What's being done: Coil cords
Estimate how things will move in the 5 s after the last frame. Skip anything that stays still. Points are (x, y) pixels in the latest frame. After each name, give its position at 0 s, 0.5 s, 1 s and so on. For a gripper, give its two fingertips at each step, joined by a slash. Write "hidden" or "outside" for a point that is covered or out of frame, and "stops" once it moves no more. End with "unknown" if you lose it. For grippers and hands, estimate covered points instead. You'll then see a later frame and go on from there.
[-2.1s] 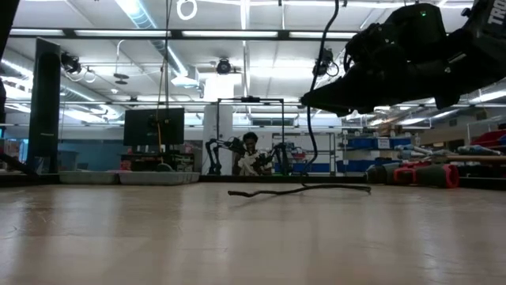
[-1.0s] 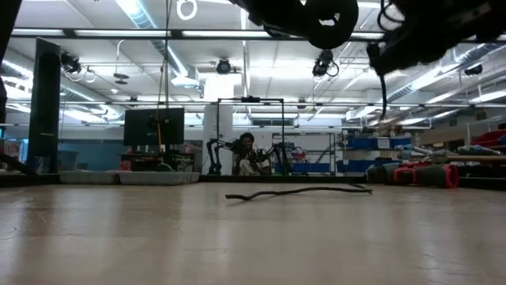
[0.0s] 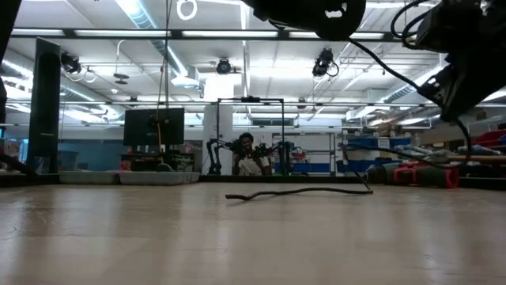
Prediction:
black cord: (383, 142) (366, 129) (348, 120) (331, 125) (318, 132) (308, 135) (305, 133) (313, 133) (321, 135) (324, 137) (330, 142)
black spool: (336, 10) (329, 17) (323, 23) (324, 22) (327, 12) (326, 5) (327, 3) (330, 0) (332, 0) (331, 2) (327, 6)
robot's left gripper: (330, 28)/(330, 28) (319, 40)/(319, 40) (314, 42)/(314, 42) (318, 34)/(318, 34) (323, 21)/(323, 21) (317, 12)/(317, 12) outside (334, 8)/(334, 8) (333, 6)/(333, 6) outside outside
robot's right gripper: (450, 119)/(449, 119) (486, 76)/(486, 76) (396, 28)/(396, 28) outside (304, 2)/(304, 2) (301, 12)/(301, 12) (308, 30)/(308, 30) (314, 47)/(313, 48) (343, 80)/(340, 84) (338, 87)/(335, 89) (330, 96)/(330, 96)

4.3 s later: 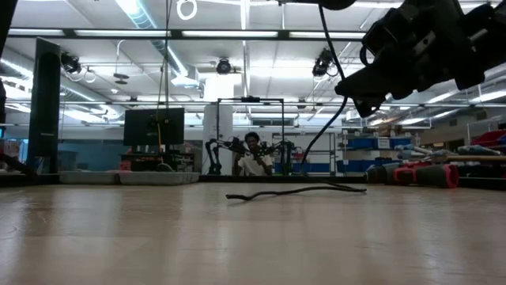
black cord: (321, 135) (327, 140) (334, 144) (340, 146) (338, 132) (339, 122) (324, 130) (312, 127) (319, 125) (326, 122) (329, 118)
black spool: (332, 0) (329, 4) (325, 9) (311, 32) (307, 36) (308, 32) (318, 14) (320, 4) hidden hidden hidden
robot's left gripper: outside outside (331, 9)/(331, 9) (304, 50)/(304, 50) (299, 53)/(299, 53) (295, 50)/(295, 50) (309, 21)/(309, 21) outside (324, 8)/(324, 8) outside outside
robot's right gripper: (340, 87)/(337, 90) (333, 92)/(331, 94) (341, 114)/(341, 114) (374, 113)/(374, 113) (357, 44)/(357, 44) (353, 23)/(353, 23) (317, 3)/(317, 3) (304, 5)/(304, 5) (305, 7)/(304, 7) (314, 14)/(309, 18) (323, 32)/(317, 37)

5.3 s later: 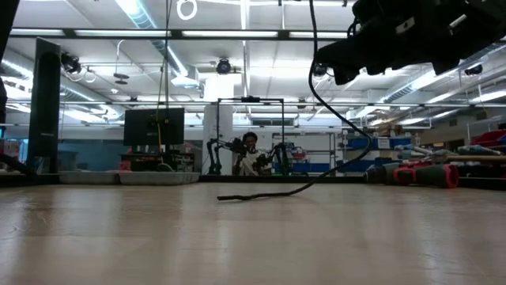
robot's right gripper: (320, 54)/(316, 57) (322, 90)/(319, 90) (331, 102)/(329, 102) (331, 111)/(329, 108) (330, 115)/(328, 114) (326, 99)/(324, 103) (322, 51)/(318, 59) (318, 63)/(316, 65) (317, 86)/(315, 87) (313, 98)/(311, 99) (317, 102)/(315, 102)

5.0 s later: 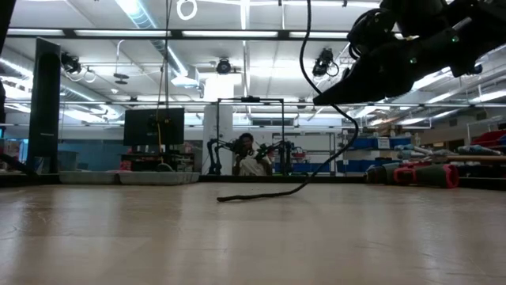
black cord: (323, 114) (345, 115) (376, 113) (392, 114) (398, 108) (402, 94) (416, 70) (405, 74) (378, 88) (344, 91) (327, 91)
black spool: hidden hidden (328, 0) (313, 0) (294, 23) (286, 32) (284, 33) (289, 25) (297, 15) stops
robot's left gripper: outside outside outside outside (290, 38)/(290, 38) (280, 47)/(280, 47) (273, 52)/(273, 52) (279, 40)/(279, 40) (280, 24)/(280, 24) (286, 11)/(286, 11) (280, 15)/(280, 15)
robot's right gripper: (317, 102)/(315, 102) (335, 117)/(334, 117) (376, 103)/(376, 103) (390, 104)/(389, 104) (395, 87)/(395, 87) (370, 18)/(370, 18) outside outside outside outside outside

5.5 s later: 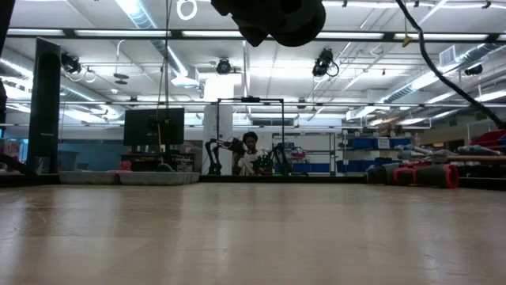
black cord: (431, 62) (372, 97) (400, 88) (428, 79) (442, 83) (440, 77) (429, 78) (401, 82) (369, 86) (363, 91) (363, 96)
black spool: (297, 18) (305, 7) (309, 6) (313, 4) (314, 5) (311, 10) (307, 14) (308, 12) (310, 8) (313, 5) (316, 3)
robot's left gripper: (281, 23)/(281, 23) (290, 13)/(290, 13) (307, 16)/(307, 16) (310, 20)/(310, 20) (310, 21)/(310, 21) (305, 28)/(305, 28) (303, 30)/(303, 30) (301, 32)/(301, 32) (299, 17)/(299, 16) (308, 3)/(308, 3) outside
robot's right gripper: outside (344, 4)/(344, 4) (377, 20)/(377, 20) (398, 42)/(398, 42) (418, 84)/(417, 84) (426, 83)/(426, 83) (389, 24)/(389, 24) outside outside (302, 6)/(302, 6) (291, 18)/(291, 18)

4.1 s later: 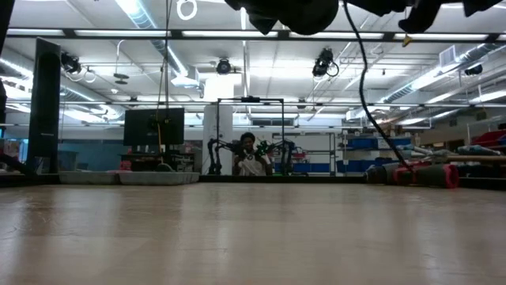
black cord: (362, 87) (363, 92) (363, 97) (364, 101) (357, 119) (317, 127) (311, 122) (310, 113) (311, 106) (318, 104) (328, 104)
black spool: (310, 7) (313, 5) (317, 2) (320, 0) (319, 1) (319, 0) (319, 0) hidden hidden hidden hidden
robot's left gripper: (299, 14)/(299, 14) outside outside (317, 2)/(317, 2) (315, 7)/(315, 7) (318, 4)/(318, 4) (320, 2)/(320, 2) outside outside outside outside
robot's right gripper: outside (297, 13)/(297, 13) (293, 17)/(293, 17) (309, 52)/(309, 52) (338, 85)/(333, 87) (340, 102)/(337, 104) (337, 112)/(334, 115) (334, 100)/(332, 104) (332, 89)/(330, 94) (329, 82)/(327, 88) (327, 78)/(327, 79)

